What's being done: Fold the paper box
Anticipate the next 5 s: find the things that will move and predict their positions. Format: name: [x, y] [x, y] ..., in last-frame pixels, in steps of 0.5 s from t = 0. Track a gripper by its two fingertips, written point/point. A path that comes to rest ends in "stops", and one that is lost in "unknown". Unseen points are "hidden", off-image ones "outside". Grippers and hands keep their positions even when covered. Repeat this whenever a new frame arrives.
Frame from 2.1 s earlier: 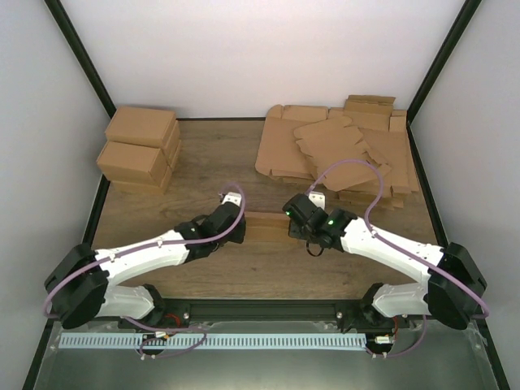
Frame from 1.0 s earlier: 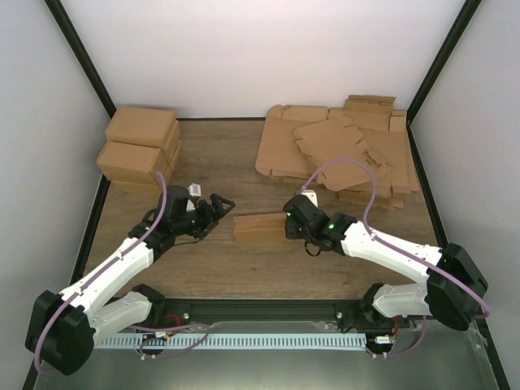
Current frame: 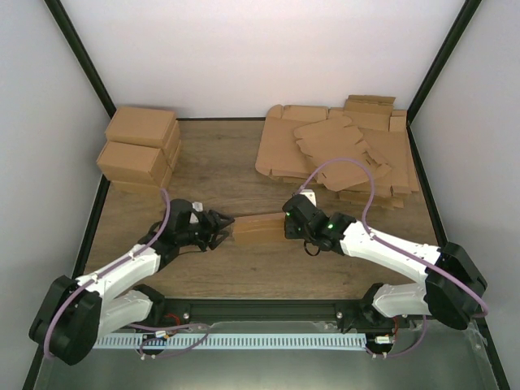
robot's left gripper: [229, 232]/[234, 219] [229, 232]/[233, 220] [229, 232]/[233, 220] [228, 232]/[233, 220] [228, 231]/[232, 217] [231, 231]/[235, 220] [232, 230]/[235, 222] [234, 227]/[236, 224] [236, 226]/[238, 223] [231, 225]/[235, 217] [243, 219]/[243, 219]
robot's right gripper: [292, 221]/[293, 221] [288, 225]/[297, 224] [276, 229]/[301, 224] [285, 211]/[308, 213] [289, 204]/[306, 216] [287, 212]/[298, 223] [288, 220]/[296, 227] [290, 220]/[295, 225] [287, 218]/[299, 227] [294, 208]/[303, 214] [291, 207]/[291, 207]

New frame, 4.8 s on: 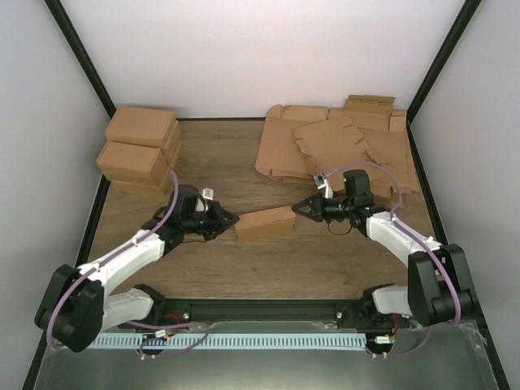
robot's left gripper: [239, 218]/[239, 218] [245, 223]/[245, 223] [244, 220]/[245, 219] [232, 226]/[236, 223] [236, 224]/[236, 224] [238, 223]/[238, 223] [230, 222]/[235, 220] [219, 203]/[244, 207] [243, 197]/[263, 216] [249, 203]/[265, 224] [251, 212]/[261, 229]
robot's right gripper: [293, 208]/[293, 208] [288, 215]/[288, 215] [290, 205]/[292, 205] [295, 210]/[299, 211] [293, 211]/[294, 211] [294, 209]/[294, 209] [291, 208]/[295, 208] [287, 202]/[301, 199] [289, 199]/[314, 193] [295, 198]/[321, 192] [294, 199]/[320, 192]

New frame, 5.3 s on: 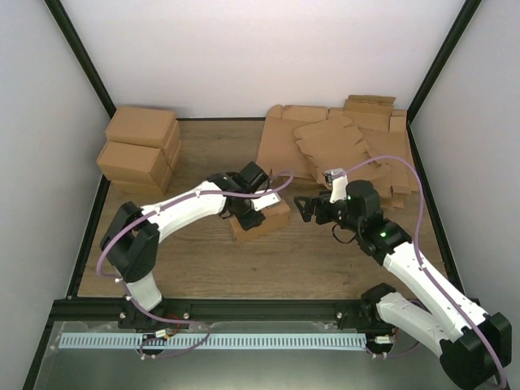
small folded cardboard box: [260, 219] [249, 208] [236, 185] [237, 190] [239, 202] [241, 213] [243, 223] [245, 221] stops
robot's left gripper: [252, 213]/[258, 224] [238, 205]/[245, 217] [220, 185]/[229, 197] [220, 190]/[227, 203] [224, 200]/[230, 213] [227, 206]/[233, 221] [234, 228]/[243, 259] [224, 197]/[249, 220] [242, 204]/[243, 204] [247, 215]/[247, 215] [249, 218]/[250, 218]
robot's right gripper: [295, 199]/[320, 193] [293, 202]/[319, 200] [283, 195]/[306, 195] [269, 183]/[288, 199] [264, 178]/[278, 200] [275, 181]/[291, 202] [300, 183]/[317, 203] stops

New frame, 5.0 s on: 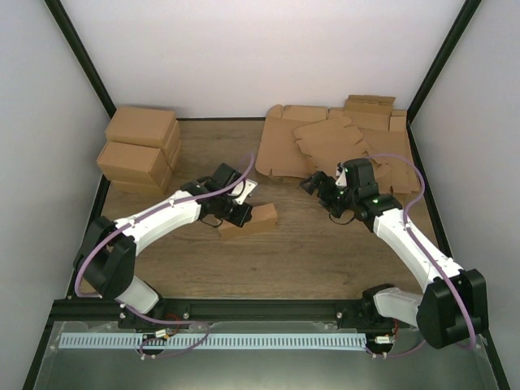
small folded cardboard box: [248, 221] [251, 230] [253, 240] [252, 239] [247, 239] [223, 232] [181, 221] [157, 218] [142, 209] [136, 203] [135, 201]
robot's left gripper: [249, 218]/[250, 218] [250, 256]/[251, 257] [259, 246]/[273, 250] [245, 254]/[262, 253] [245, 264]/[246, 264] [205, 250]/[212, 245] [158, 244]/[164, 232] [138, 243]/[143, 230] [130, 237]/[133, 224] [129, 222]/[131, 211] [133, 221]/[135, 211]
robot's right gripper: [301, 183]/[320, 200] [299, 184]/[319, 200] [284, 213]/[303, 222] [270, 224]/[282, 228] [266, 233]/[276, 235] [242, 234]/[250, 235] [199, 225]/[206, 225] [177, 223]/[184, 223] [159, 217]/[167, 214] [155, 210]/[164, 207] [154, 206]/[163, 202]

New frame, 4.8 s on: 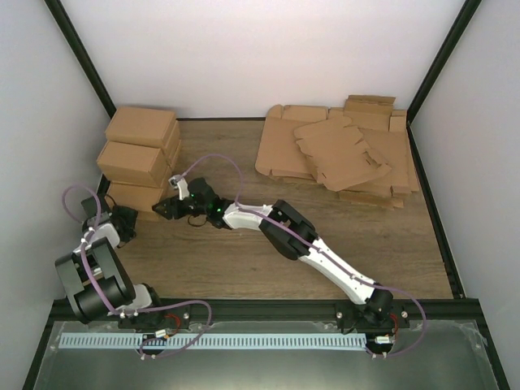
small folded cardboard box: [135, 201] [134, 201] [134, 201] [134, 201] [134, 201] [135, 200] [137, 194] [139, 187] [141, 182] stops
stack of folded cardboard boxes: [135, 167] [135, 167] [135, 167] [135, 167] [135, 167] [135, 167] [137, 162] [139, 155] stops
stack of folded cardboard boxes: [144, 139] [144, 139] [144, 139] [144, 139] [144, 139] [144, 138] [144, 133] [145, 128] stops
robot's left gripper: [131, 221]/[133, 211] [135, 221]/[136, 212] [127, 222]/[129, 210] [127, 227]/[127, 227] [136, 224]/[136, 224] [139, 217]/[139, 217] [142, 210]/[142, 210] [144, 202]/[144, 202] [146, 197]/[146, 197] [141, 200]/[141, 197] [137, 206]/[143, 192]
robot's right gripper: [154, 208]/[164, 204] [154, 206]/[163, 202] [170, 211]/[182, 205] [197, 207]/[209, 198] [230, 218]/[242, 207] [231, 217]/[244, 205] [231, 216]/[244, 204] [233, 214]/[246, 203] [235, 214]/[248, 203] [239, 213]/[253, 202] [265, 204]/[283, 193]

